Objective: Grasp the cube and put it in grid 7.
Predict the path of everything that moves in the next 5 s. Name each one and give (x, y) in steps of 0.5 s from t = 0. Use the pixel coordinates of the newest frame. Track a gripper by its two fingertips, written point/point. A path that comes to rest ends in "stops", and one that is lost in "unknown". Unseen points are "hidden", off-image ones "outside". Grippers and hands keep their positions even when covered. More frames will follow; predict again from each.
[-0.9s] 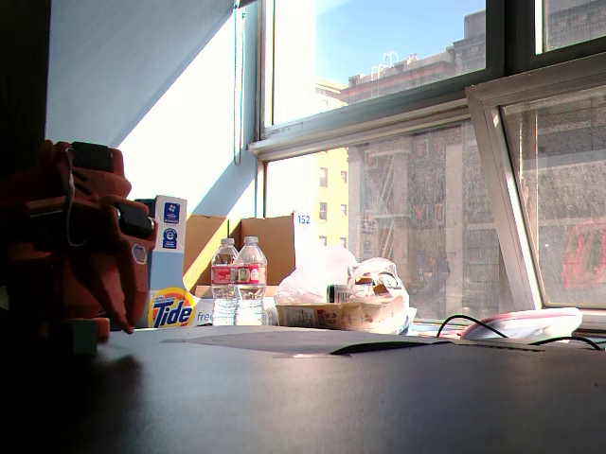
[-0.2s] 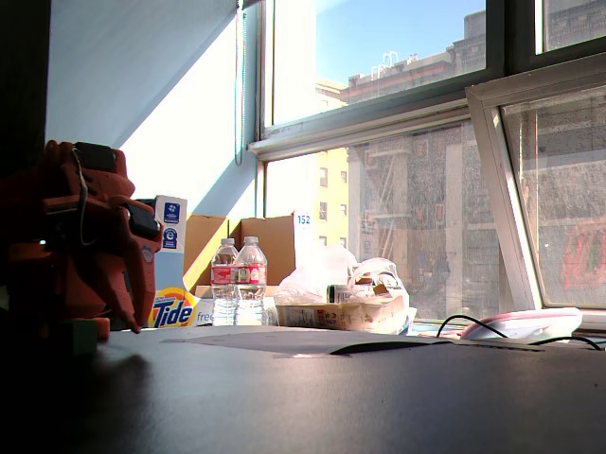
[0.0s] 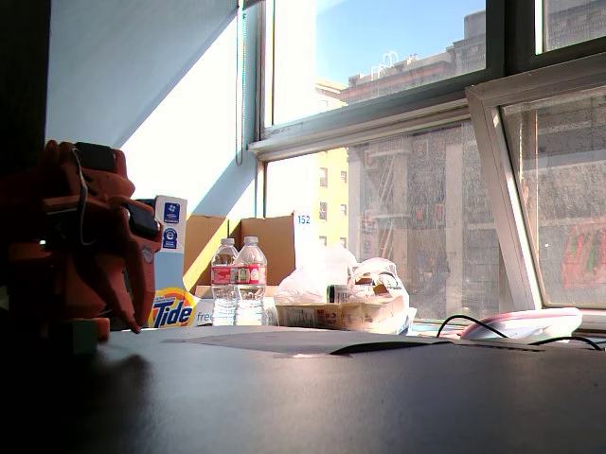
green cube: (74, 338) (74, 338) (74, 338) (74, 338) (74, 338) (74, 338) (74, 338) (124, 298) (265, 258) (350, 262) (329, 306)
red robot gripper: (136, 332)/(143, 326) (136, 332)/(143, 326) (136, 332)/(143, 326) (134, 310)/(141, 304) (88, 308)/(116, 303) (42, 305)/(91, 302) (42, 326)/(98, 332) (102, 292)/(147, 298) (257, 258)/(280, 255) (350, 267)/(361, 259) (329, 310)/(340, 303)

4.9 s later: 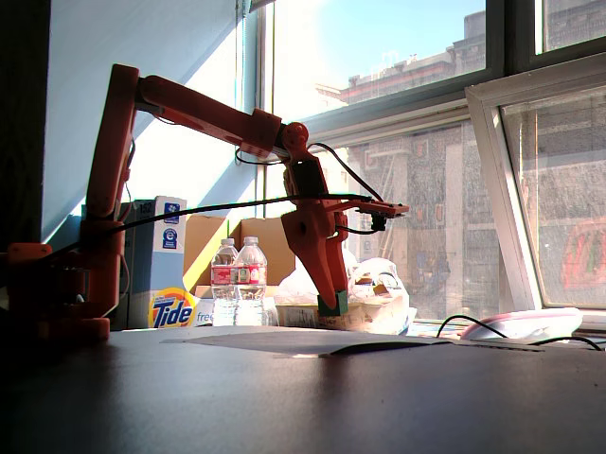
green cube: (332, 304) (318, 315) (315, 320) stops
red robot gripper: (332, 307)/(343, 301) (317, 320)/(329, 312) (311, 306)/(328, 300) (303, 246)/(322, 240) (239, 181)/(251, 173) (152, 213)/(157, 206) (149, 250)/(153, 244) (145, 287)/(149, 281) (142, 309)/(146, 304) (133, 310)/(137, 306) (90, 314)/(95, 311)

